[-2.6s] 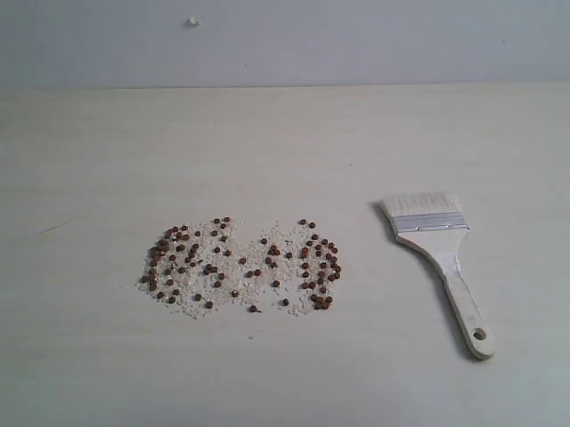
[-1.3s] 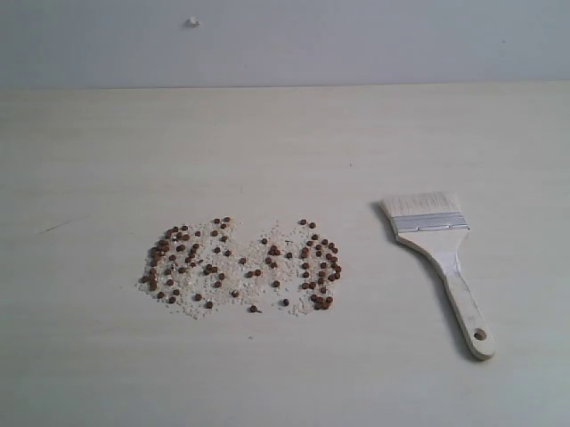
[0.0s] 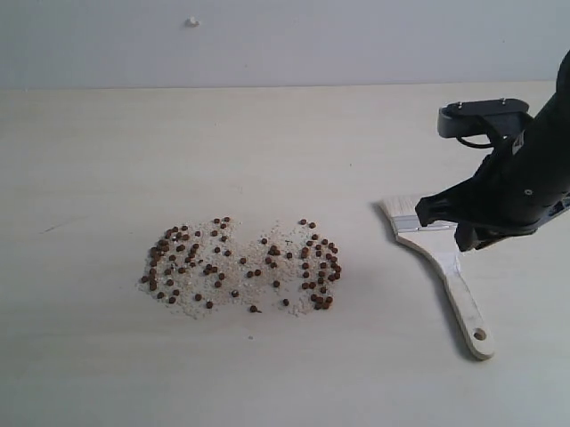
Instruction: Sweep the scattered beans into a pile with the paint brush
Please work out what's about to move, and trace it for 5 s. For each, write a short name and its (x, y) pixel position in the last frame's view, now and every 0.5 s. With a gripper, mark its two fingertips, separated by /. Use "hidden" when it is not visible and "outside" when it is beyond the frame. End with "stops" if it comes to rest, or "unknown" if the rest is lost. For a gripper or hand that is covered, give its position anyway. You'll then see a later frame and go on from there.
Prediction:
white paint brush: (441, 258) (441, 258) (441, 258) (441, 258) (442, 258) (444, 257) (433, 255) stops
robot's right gripper: (459, 244)/(472, 242) (436, 277)/(477, 274) (430, 270)/(470, 266) (430, 277)/(470, 273) (435, 282)/(470, 280) (436, 281)/(472, 277) (427, 279)/(459, 273) (430, 279)/(455, 274) (429, 271)/(452, 263) (452, 214)/(452, 214) (429, 270)/(472, 251)

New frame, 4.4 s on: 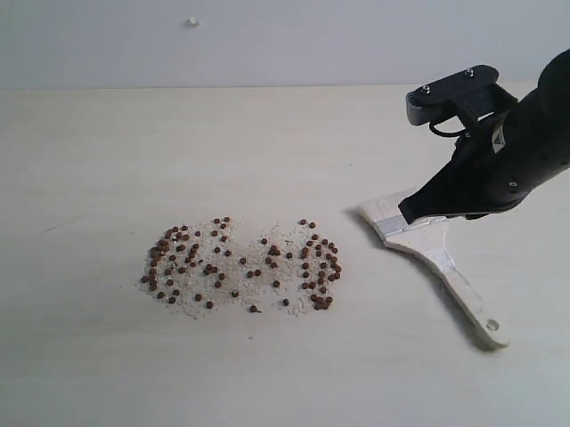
white paint brush: (430, 253) (431, 253) (430, 253) (428, 254) (433, 260) (440, 227) (444, 217) (427, 215) (404, 202) (382, 181) (358, 124)
robot's right gripper: (445, 206)/(447, 205) (433, 273)/(476, 253) (431, 296)/(471, 279) (419, 281)/(452, 266) (436, 285)/(458, 275) (447, 250)/(472, 241) (458, 249)/(481, 236) (435, 235)/(456, 223) (414, 236)/(435, 224) (388, 195)/(408, 185) (365, 141)/(384, 133)

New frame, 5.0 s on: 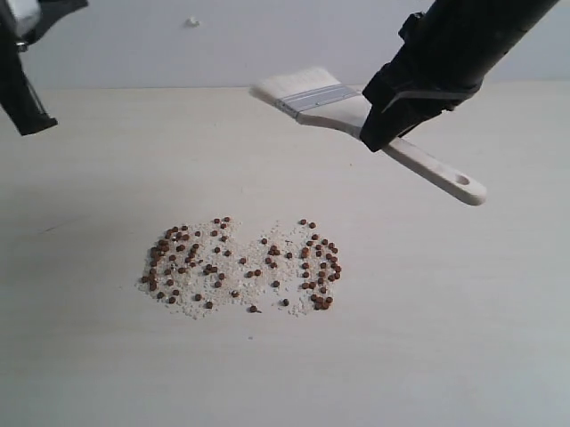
white paint brush: (358, 124) (341, 122) (333, 93) (327, 98) (319, 104) (316, 104) (313, 99) (310, 95) (274, 69) (237, 68) (211, 85)
robot's left gripper: outside (236, 5)/(229, 101) (279, 23)/(261, 116) (312, 49)/(281, 123) (310, 61)/(285, 115) (317, 48)/(295, 103) (306, 76)/(300, 89) (305, 82)/(300, 96) (268, 65)/(271, 79) (232, 43)/(239, 51) (216, 101)/(218, 108)
robot's right gripper: (365, 141)/(384, 133) (347, 129)/(365, 124) (335, 105)/(353, 102) (330, 106)/(348, 103) (327, 118)/(344, 116) (321, 115)/(338, 114) (319, 112)/(337, 110) (306, 70)/(346, 68) outside outside outside

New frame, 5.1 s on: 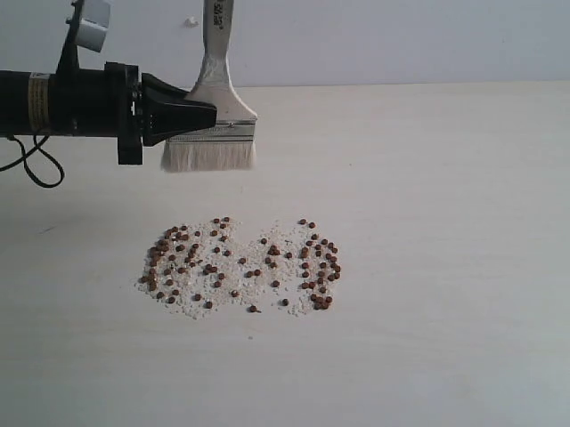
white paint brush: (214, 98) (220, 89) (237, 91) (243, 89) (249, 87) (253, 85) (258, 77) (296, 54) (395, 20) (421, 37) (401, 37)
robot's left gripper: (217, 110)/(219, 117) (224, 99)/(226, 105) (242, 101)/(244, 108) (252, 101)/(254, 108) (256, 97)/(258, 104) (257, 93)/(260, 99) (260, 82)/(263, 87) (248, 55)/(269, 83) (229, 65)/(229, 65) (41, 4)/(41, 4) outside
robot's right gripper: outside (244, 18)/outside (232, 22)/(249, 4) (229, 9)/outside (229, 20)/(243, 12) (233, 12)/(238, 9) outside outside outside outside outside

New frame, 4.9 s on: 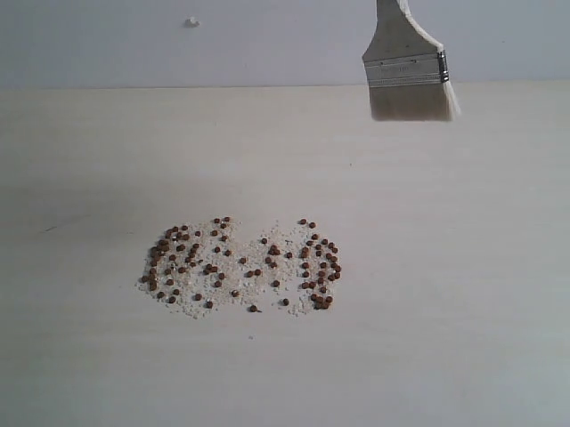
white paint brush: (402, 36) (395, 38) (393, 39) (418, 31) (485, 15) (503, 50) (491, 119) (444, 189) (374, 209) (324, 205) (301, 180)
brown beans and white grains: (240, 266) (240, 266) (240, 266) (240, 266) (240, 266) (240, 266) (240, 266) (240, 266) (240, 266) (236, 267) (223, 268)
robot's right gripper: outside outside outside outside outside outside (494, 47)/(510, 43) (430, 134)/(443, 132) (358, 156)/(369, 154) (312, 153)/(322, 152) (282, 118)/(292, 117)

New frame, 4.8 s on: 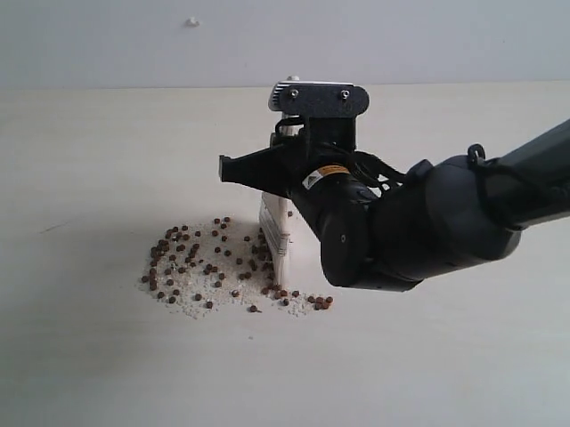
white paint brush: (281, 196) (331, 156) (311, 189) (282, 167) (308, 184) (352, 240) (289, 243) (249, 196) (181, 231) (219, 291) (237, 269)
brown beans and white grains: (223, 268) (223, 268) (223, 268) (222, 268) (221, 268) (219, 268) (211, 268) (206, 268) stops
robot's right gripper: (274, 142)/(283, 142) (314, 103)/(325, 100) (294, 133)/(304, 129) (246, 141)/(256, 138) (312, 80)/(324, 77) (343, 194)/(354, 192) (275, 177)/(286, 177) (248, 135)/(260, 135) (119, 200)/(128, 189) (188, 250)/(191, 243) (201, 227)/(204, 220)

